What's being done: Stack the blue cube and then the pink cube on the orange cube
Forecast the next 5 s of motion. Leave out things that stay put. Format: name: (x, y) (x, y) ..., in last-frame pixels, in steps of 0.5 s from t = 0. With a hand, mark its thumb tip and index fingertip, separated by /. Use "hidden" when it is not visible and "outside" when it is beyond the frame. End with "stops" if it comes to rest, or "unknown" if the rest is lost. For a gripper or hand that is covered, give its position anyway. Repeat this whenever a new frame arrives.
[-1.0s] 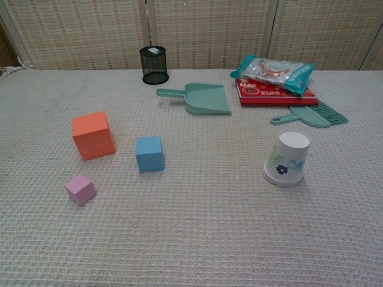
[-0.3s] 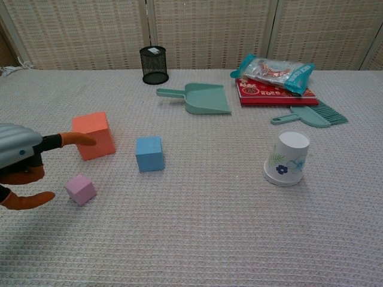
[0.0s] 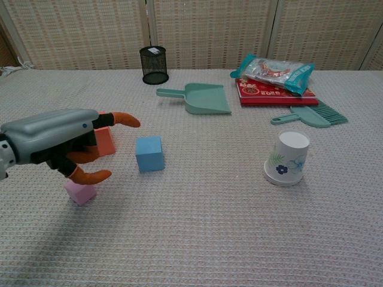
blue cube: (150, 154) (150, 154) (150, 154) (147, 145) (131, 121) (83, 104) (87, 113) stops
robot hand with orange fingertips: (111, 173)/(139, 125) (136, 164)/(154, 126) (142, 163)/(156, 130) (141, 153)/(149, 128) (123, 129)/(133, 102) (76, 111)/(84, 87) (81, 120)/(89, 96) (80, 119)/(88, 95) (82, 121)/(91, 95) (83, 127)/(97, 88) (50, 182)/(79, 142)

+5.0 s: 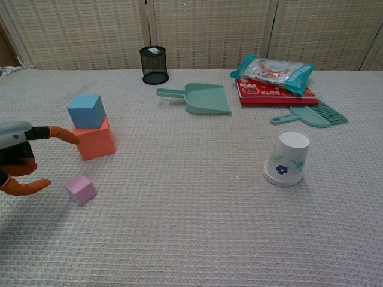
pink cube: (80, 190) (80, 190) (80, 190) (76, 180) (64, 144) (50, 82) (67, 83) (80, 90) (84, 92) stops
robot hand with orange fingertips: (50, 182)/(79, 142) (52, 201)/(81, 164) (68, 204)/(93, 175) (73, 191)/(88, 174) (62, 153)/(76, 136) (51, 88)/(63, 73) (70, 89)/(78, 74) (83, 96)/(90, 82) (87, 98)/(94, 83) (88, 98)/(98, 80) (90, 94)/(104, 68)

